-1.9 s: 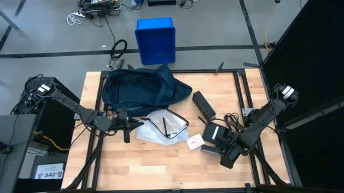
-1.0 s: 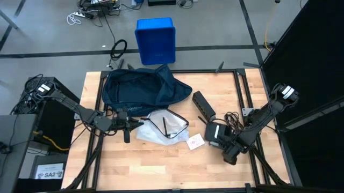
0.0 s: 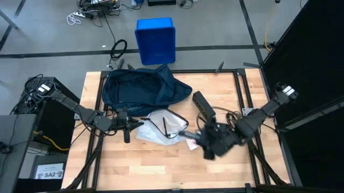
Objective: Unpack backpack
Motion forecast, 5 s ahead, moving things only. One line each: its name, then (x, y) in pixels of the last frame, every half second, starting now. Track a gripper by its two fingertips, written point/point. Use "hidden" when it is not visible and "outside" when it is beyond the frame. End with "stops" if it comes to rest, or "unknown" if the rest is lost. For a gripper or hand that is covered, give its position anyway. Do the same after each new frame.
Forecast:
dark gray comb: (190, 136) (172, 116) (168, 120) (162, 129) (157, 133) stops
robot's right gripper: (195, 142)/(196, 134) (170, 114)/(171, 105) (172, 130)/(171, 122) (176, 136)/(174, 126) (181, 129)/(180, 120) (201, 132)/(201, 125) (201, 141)/(200, 129) (200, 147)/(196, 135) (197, 150)/(193, 138) (198, 147)/(196, 142) (198, 148)/(198, 147)

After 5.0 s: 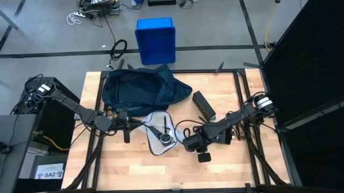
black case with white label: (219, 133) (219, 133) (219, 133) (219, 133) (219, 133) (219, 133) (219, 133) (215, 136) (199, 147) (195, 148) (194, 149)
thin black pen: (206, 124) (206, 124) (206, 124) (206, 124) hidden (206, 124) (206, 124) (205, 125) (201, 130) stops
robot's right gripper: (198, 148)/(198, 147) (179, 137)/(179, 135) (164, 122)/(164, 119) (167, 126)/(167, 119) (201, 131)/(201, 126) (217, 137)/(218, 128) (222, 131)/(225, 124) (222, 133)/(225, 128) (204, 148)/(205, 144) (208, 148)/(210, 142) (205, 147)/(208, 140)

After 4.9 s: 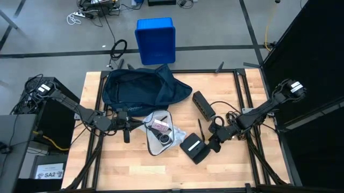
black case with white label: (195, 148) (192, 150) (189, 152) (188, 153) stops
robot's right gripper: (205, 148)/(208, 141) (199, 150)/(202, 143) (197, 153)/(198, 148) (195, 156)/(195, 151) (191, 150)/(192, 145) (196, 134)/(198, 132) (197, 133)/(199, 131) (200, 144)/(201, 142) (209, 155)/(210, 153) (205, 155)/(206, 153) (201, 169)/(202, 166)

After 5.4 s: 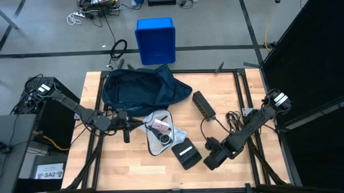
thin black pen: hidden hidden hidden hidden hidden hidden hidden (174, 133) (165, 126) (163, 134) (163, 134)
robot's right gripper: (213, 158)/(214, 157) (215, 147)/(216, 147) (208, 154)/(212, 150) (210, 149)/(218, 143) (215, 146)/(217, 144) (215, 145)/(215, 145) (204, 143)/(204, 143) (167, 133)/(167, 133) (158, 123)/(158, 123) (158, 131)/(161, 125) (169, 165)/(170, 155)

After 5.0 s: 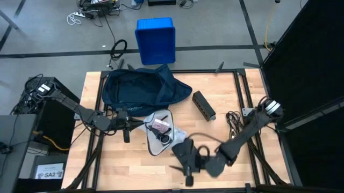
black case with white label: (187, 154) (188, 153) (195, 155) (199, 156) (199, 156) (199, 156) (199, 156) (199, 157) (196, 150) (193, 145) (193, 145)
robot's right gripper: (169, 165)/(170, 155) (179, 167)/(180, 162) (194, 169)/(195, 166) (202, 192)/(202, 189) outside (204, 167)/(204, 165) (212, 172)/(213, 171) (208, 171)/(213, 164) (206, 162)/(214, 153) (204, 152)/(211, 146) (186, 167)/(190, 156)

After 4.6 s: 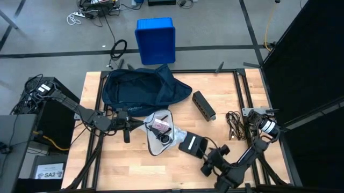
black case with white label: (193, 145) (193, 145) (195, 141) (195, 141) (193, 141) (192, 142) (192, 143) (196, 148) (200, 153) stops
robot's right gripper: (202, 154)/(209, 148) (185, 165)/(189, 154) (192, 157)/(195, 145) (196, 154)/(199, 144) (194, 158)/(197, 148) (196, 164)/(198, 155) (188, 149)/(190, 143) (195, 158)/(197, 155) (204, 150)/(206, 147) (209, 153)/(212, 148) (208, 152)/(211, 146)

